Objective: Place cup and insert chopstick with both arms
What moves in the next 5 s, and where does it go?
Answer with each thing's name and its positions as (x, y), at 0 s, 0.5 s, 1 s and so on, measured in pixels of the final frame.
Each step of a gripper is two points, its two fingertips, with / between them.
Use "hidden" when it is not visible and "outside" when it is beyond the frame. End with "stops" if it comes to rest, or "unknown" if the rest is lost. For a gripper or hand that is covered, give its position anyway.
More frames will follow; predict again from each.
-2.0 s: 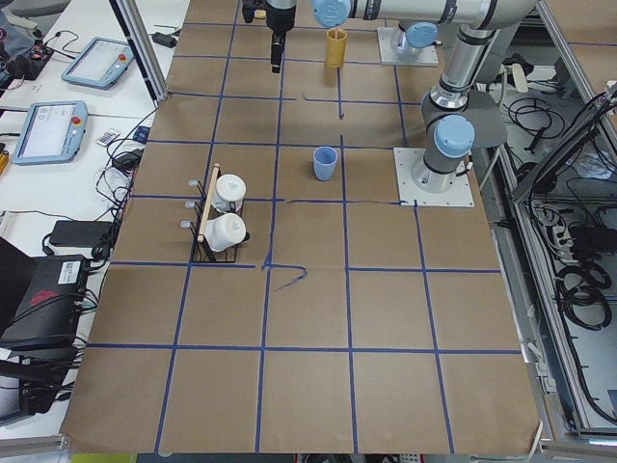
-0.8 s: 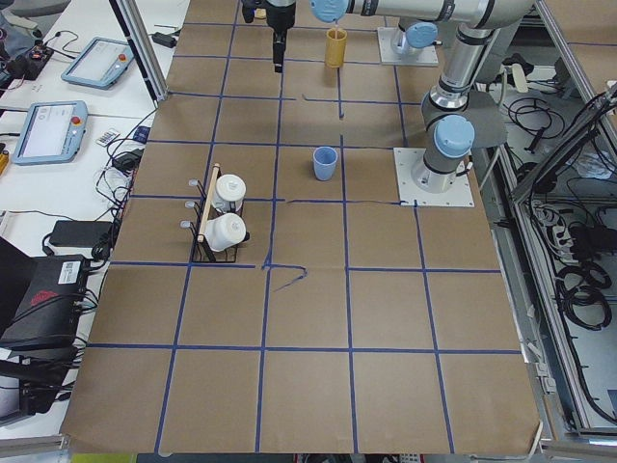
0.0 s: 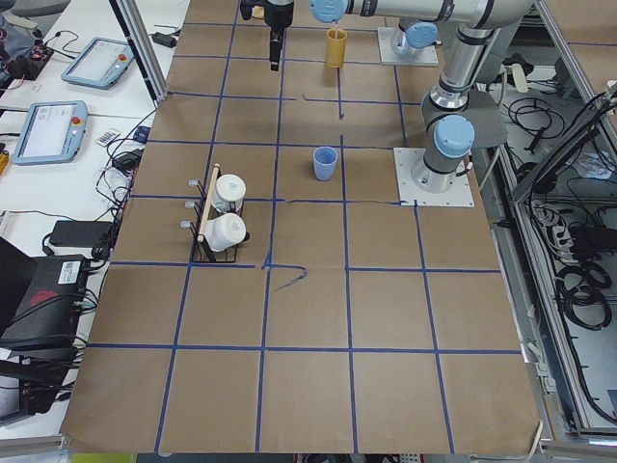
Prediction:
light blue cup: (325, 163) (325, 163) (325, 163) (325, 163) (325, 163) (325, 163) (325, 163) (323, 162) (320, 137) (317, 98) (320, 84)
robot's left gripper: (276, 72)/(278, 53) (276, 72)/(278, 53) (277, 72)/(279, 53) (281, 90)/(287, 71) (300, 142)/(304, 120) (315, 176)/(316, 153) (322, 178)/(321, 157) (323, 172)/(323, 165) (321, 155)/(321, 154) (318, 104)/(317, 103) (322, 84)/(322, 83)
robot's right gripper: outside outside outside outside (310, 14)/(325, 3) (321, 35)/(337, 24) (325, 40)/(341, 31) (331, 41)/(343, 34) (336, 40)/(342, 36) (338, 37)/(339, 37) (335, 26)/(337, 25)

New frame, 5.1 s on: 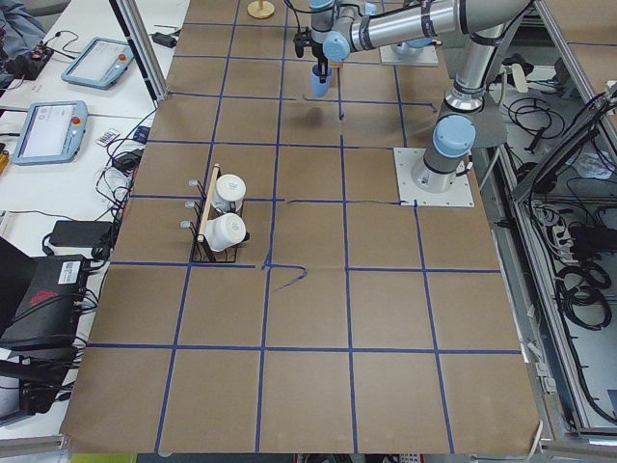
pink chopstick: hidden hidden hidden hidden hidden (318, 26) (315, 42) (315, 56) (316, 63) (317, 69) (318, 77)
robot's left gripper: (322, 84)/(322, 83) (325, 86)/(325, 86) (325, 88)/(325, 87) (308, 70)/(309, 55) (289, 70)/(293, 51) (280, 74)/(283, 54) stops
robot's right gripper: (335, 24)/(336, 23) (332, 13)/(333, 12) (330, 7)/(331, 7) (328, 5)/(330, 5) (322, 1)/(323, 0) (320, 8)/(321, 8) (315, 30)/(316, 30) (315, 40)/(316, 39) (318, 44)/(319, 43) (321, 48)/(323, 48) (309, 45)/(330, 39)

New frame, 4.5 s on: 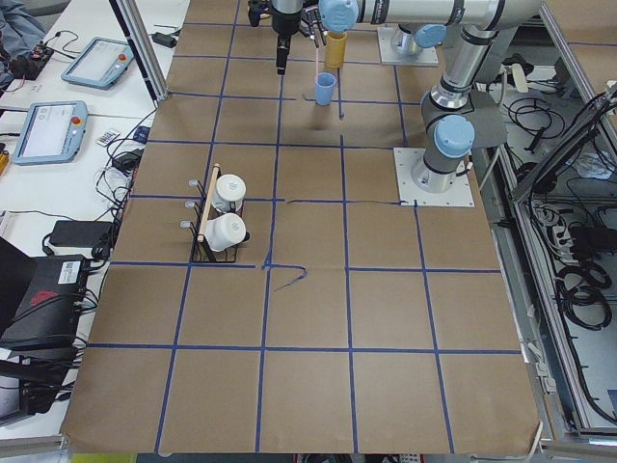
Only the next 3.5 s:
pink chopstick: (317, 69) (318, 77) (319, 83) stops
robot's right gripper: (321, 48)/(323, 48) (308, 44)/(330, 38) (292, 22)/(314, 17) (290, 6)/outside outside outside outside outside

